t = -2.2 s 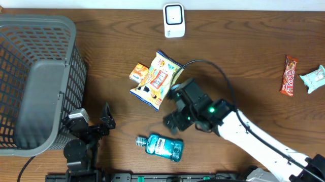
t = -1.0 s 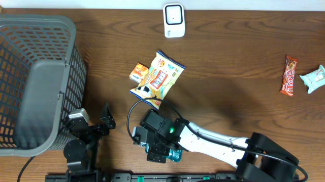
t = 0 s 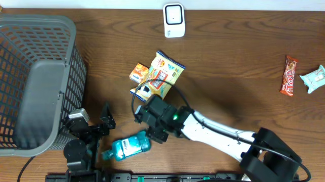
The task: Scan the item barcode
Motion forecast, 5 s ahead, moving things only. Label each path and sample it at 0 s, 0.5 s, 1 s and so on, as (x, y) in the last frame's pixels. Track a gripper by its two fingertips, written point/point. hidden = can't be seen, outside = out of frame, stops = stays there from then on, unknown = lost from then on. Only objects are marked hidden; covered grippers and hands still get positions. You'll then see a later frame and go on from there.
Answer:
blue mouthwash bottle: (128, 147) (127, 147) (127, 147) (127, 147) (129, 143) (132, 138) (133, 136) (133, 136) (134, 130) (160, 110) (182, 105)
yellow snack bag: (158, 80) (158, 80) (158, 80) (158, 80) (158, 80) (158, 80) (158, 80) (158, 80) (158, 79) (160, 72) (161, 72)
robot's right gripper: (149, 137)/(157, 121) (151, 129)/(151, 129) (134, 138)/(134, 138) (138, 144)/(138, 144) (143, 145)/(143, 145) (167, 127)/(167, 127) (137, 119)/(137, 119) (137, 126)/(137, 126) (143, 119)/(143, 119) (170, 104)/(170, 104) (191, 99)/(191, 99)

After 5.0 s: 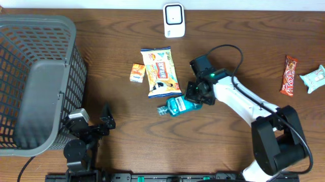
blue mouthwash bottle: (182, 105) (189, 104) (189, 104) (189, 104) (190, 107) (191, 110) (189, 108) (186, 97) (183, 84) (174, 83) (172, 85)
robot's right gripper: (191, 99)/(191, 99) (198, 89)/(210, 91) (191, 89)/(216, 86) (176, 109)/(190, 88) (171, 117)/(175, 99) (177, 108)/(177, 105) (174, 103)/(176, 100) (182, 78)/(185, 75) (184, 79)/(187, 76) (187, 89)/(188, 86) (171, 88)/(184, 69)

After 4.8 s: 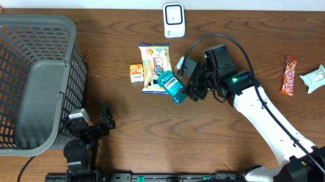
blue mouthwash bottle: (171, 85) (173, 85) (174, 86) (176, 86) (181, 85) (184, 82) (178, 69) (164, 44) stops
robot's right gripper: (179, 90)/(189, 72) (160, 86)/(174, 70) (153, 74)/(160, 66) (157, 73)/(160, 70) (167, 68)/(170, 65) (177, 69)/(180, 67) (181, 62)/(184, 59) (178, 63)/(186, 56) (163, 59)/(176, 45) (162, 52)/(176, 38) (166, 53)/(175, 46)

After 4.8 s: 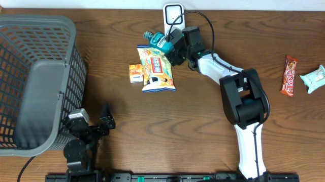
blue mouthwash bottle: (162, 43) (161, 43) (183, 60) (189, 69) (192, 76) (192, 76) (192, 76) (193, 78) (189, 75) (187, 67) (185, 57)
yellow snack bag: (156, 68) (155, 68) (155, 73) (153, 77) (152, 80) stops
robot's right gripper: (165, 54)/(178, 43) (166, 54)/(176, 47) (187, 74)/(198, 68) (191, 77)/(206, 70) (184, 77)/(203, 65) (180, 80)/(198, 67) (178, 72)/(194, 61) (178, 71)/(189, 64) (175, 67)/(187, 60) (174, 60)/(186, 52) (173, 44)/(185, 36)

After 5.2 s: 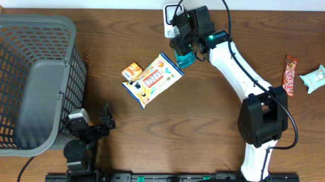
blue mouthwash bottle: (183, 52) (194, 56) (200, 67) (197, 73) (196, 72) (197, 73) (199, 72) stops
robot's right gripper: (172, 44)/(184, 36) (183, 51)/(196, 43) (192, 65)/(205, 58) (189, 68)/(201, 61) (187, 66)/(200, 59) (190, 65)/(203, 57) (188, 62)/(205, 53) (186, 59)/(209, 47) (206, 58)/(233, 52) (212, 70)/(227, 79) (208, 77)/(220, 95)

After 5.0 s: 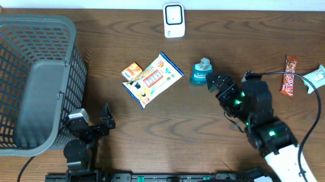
blue mouthwash bottle: (201, 72) (201, 72) (201, 72) (201, 72) hidden (201, 72) (201, 72) (201, 72) (202, 72) (197, 74) (180, 75)
robot's right gripper: (208, 77)/(220, 95) (208, 62)/(217, 89) (195, 64)/(200, 90) (189, 53)/(189, 79) (183, 56)/(183, 81) (191, 63)/(190, 85) (198, 54)/(197, 76) (203, 64)/(202, 80) (206, 71)/(206, 77) (198, 67)/(203, 71) (181, 65)/(185, 64)

